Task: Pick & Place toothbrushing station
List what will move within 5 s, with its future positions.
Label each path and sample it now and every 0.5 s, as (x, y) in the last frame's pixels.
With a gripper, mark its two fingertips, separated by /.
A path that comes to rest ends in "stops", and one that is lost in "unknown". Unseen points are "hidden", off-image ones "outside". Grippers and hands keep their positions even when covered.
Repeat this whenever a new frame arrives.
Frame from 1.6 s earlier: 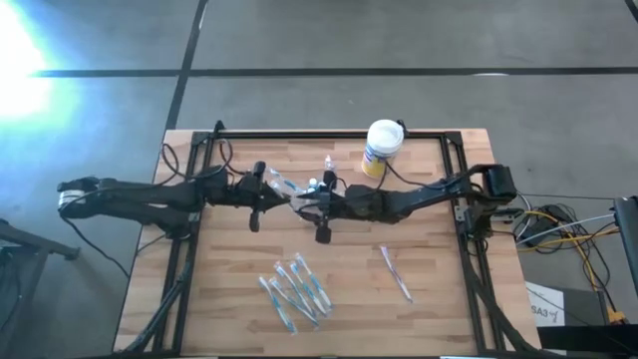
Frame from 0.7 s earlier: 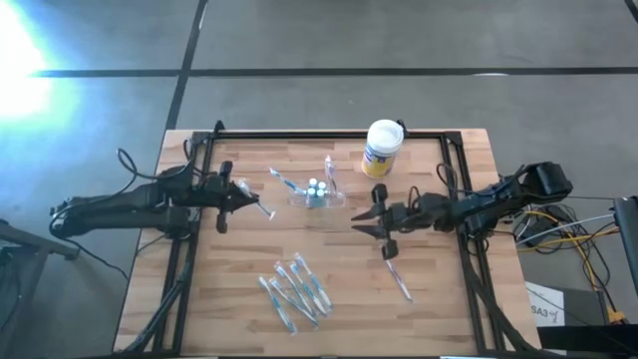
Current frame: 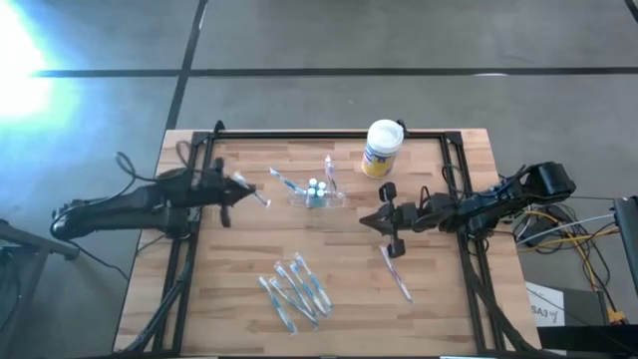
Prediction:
wrapped blue toothbrush: (252, 189) (270, 182) (287, 176) (296, 178) (299, 181) (300, 183) (299, 183) (296, 184) (292, 183) stops
robot's left gripper: (258, 189)/(258, 190) (275, 178)/(275, 179) (290, 167)/(291, 169) (302, 171)/(302, 173) (304, 173)/(305, 174) (306, 176)/(306, 177) (307, 177)/(308, 178) (301, 174)/(306, 183) (285, 170)/(290, 182) (258, 183)/(256, 198) (238, 196)/(233, 212)

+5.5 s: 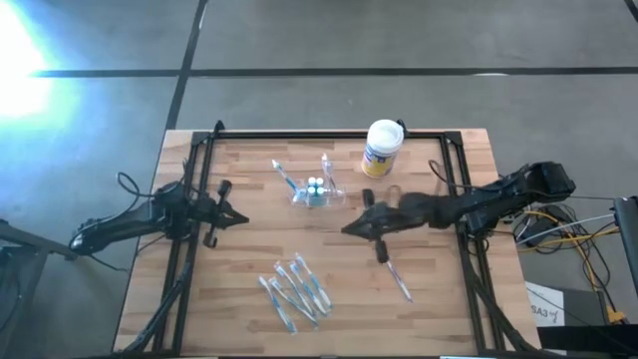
wrapped blue toothbrush: (314, 281) (314, 281) (314, 281) (314, 281) (314, 280) (312, 279) (312, 278) (313, 277) (313, 278) (287, 258) (277, 281)
robot's right gripper: (341, 232)/(341, 232) (336, 264)/(336, 257) (339, 306)/(343, 293) (321, 302)/(329, 291) (310, 296)/(318, 286) (310, 291)/(316, 280) (318, 283)/(324, 273) (319, 285)/(324, 275) (323, 277)/(324, 276) (304, 259)/(304, 259) (293, 274)/(293, 274)

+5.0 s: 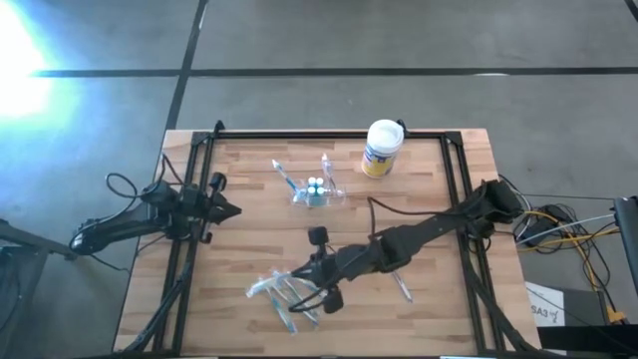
wrapped blue toothbrush: (277, 281) (295, 245) (305, 231) (301, 210) (293, 191) (289, 181) (289, 179) (288, 181) (281, 179) (253, 185) (243, 190)
robot's left gripper: (241, 211)/(240, 212) (243, 209)/(242, 212) (247, 192)/(248, 198) (252, 185)/(253, 203) (267, 174)/(268, 194) (284, 167)/(284, 187) (290, 165)/(290, 181) (290, 176)/(290, 178) (284, 174)/(284, 176) (253, 181)/(254, 183) (249, 189)/(249, 191)
robot's right gripper: (293, 274)/(293, 274) (304, 244)/(304, 244) (311, 228)/(311, 228) (307, 209)/(307, 208) (300, 189)/(300, 188) (299, 181)/(299, 181) (299, 179)/(299, 179) (299, 178)/(299, 177) (305, 184)/(305, 174) (345, 188)/(344, 181) (363, 196)/(363, 195)

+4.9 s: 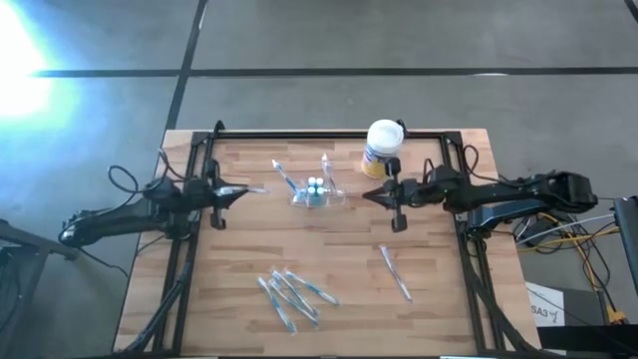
wrapped blue toothbrush: (242, 189) (245, 191) (246, 192) (239, 188) (255, 174) (280, 173) (293, 180) (299, 183) stops
robot's left gripper: (249, 188)/(250, 190) (252, 191)/(252, 193) (252, 192)/(252, 193) (247, 188)/(247, 190) (262, 172)/(263, 174) (287, 168)/(287, 170) (299, 173)/(299, 175) (305, 176)/(305, 177) (306, 177)/(307, 178) (304, 171)/(305, 174) (305, 165)/(308, 172)
robot's right gripper: (363, 195)/(363, 195) (370, 191)/(370, 191) (387, 189)/(387, 189) stops

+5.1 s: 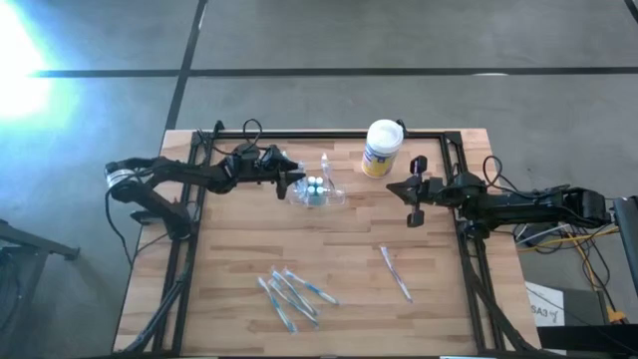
robot's left gripper: (304, 164)/(307, 172) (290, 157)/(292, 167) (287, 206)/(287, 206) (304, 208)/(304, 208) (299, 170)/(299, 171) (300, 173)/(300, 173) (264, 190)/(264, 191) (253, 196)/(253, 197) (255, 204)/(255, 204) stops
robot's right gripper: (386, 186)/(386, 186) (386, 186)/(386, 186) (386, 186)/(386, 186) (386, 185)/(386, 185) (386, 185)/(386, 185) (386, 185)/(386, 185) (385, 187)/(385, 187) (384, 186)/(384, 185) (378, 188)/(378, 187) (369, 191)/(369, 191) (337, 223)/(337, 223)

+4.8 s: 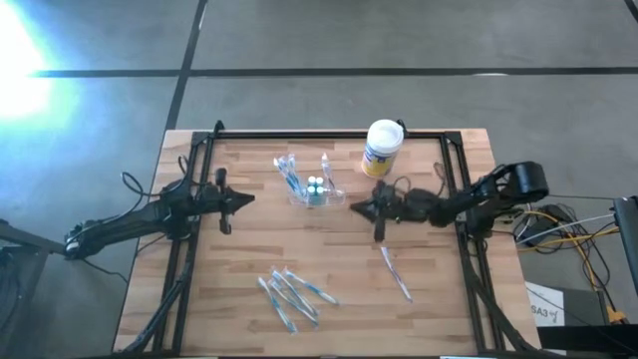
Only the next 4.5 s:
robot's right gripper: (349, 207)/(349, 207) (330, 238)/(330, 238) (321, 267)/(321, 267) (312, 285)/(315, 278) (305, 297)/(311, 286) (315, 295)/(321, 285) (325, 297)/(332, 284) (322, 299)/(329, 285) (322, 303)/(329, 289) (327, 304)/(333, 291)

